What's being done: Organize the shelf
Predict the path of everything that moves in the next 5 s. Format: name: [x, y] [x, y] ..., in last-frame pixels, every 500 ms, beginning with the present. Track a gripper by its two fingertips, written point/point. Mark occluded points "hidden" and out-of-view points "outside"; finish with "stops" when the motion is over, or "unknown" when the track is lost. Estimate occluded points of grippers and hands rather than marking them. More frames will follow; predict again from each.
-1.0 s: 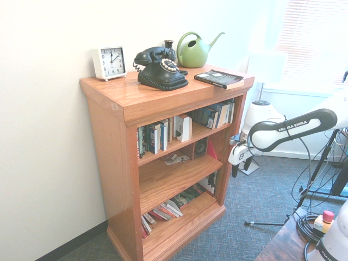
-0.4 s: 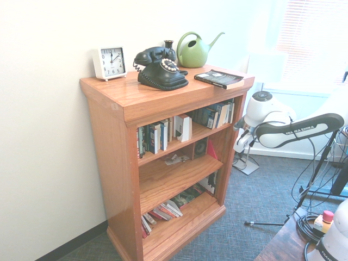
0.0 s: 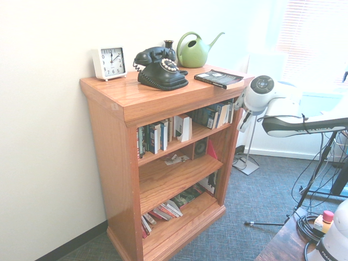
black paperback book: [219, 79] [219, 79] [219, 79] [219, 79] [219, 78] [219, 77] [219, 76] [225, 85] [234, 100] [238, 113] [224, 120]
gripper: [253, 112]/[244, 126] [248, 80]/[241, 97] [234, 75]/[229, 92] [228, 72]/[223, 89] [230, 70]/[225, 85] [228, 75]/[225, 82] [226, 78]/[226, 80] [241, 75]/[240, 77] [260, 94]/[259, 96] [250, 119]/[248, 120] [234, 125]/[233, 126]

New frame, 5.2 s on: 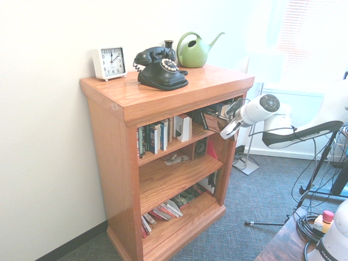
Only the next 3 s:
black paperback book: [218, 122] [208, 126] [199, 129] [196, 128] stops
gripper: [226, 126]/[225, 127] [211, 131]/[210, 131] [202, 129]/[201, 129] [197, 126]/[195, 126] [197, 126]/[196, 126] [198, 124]/[192, 127] unknown

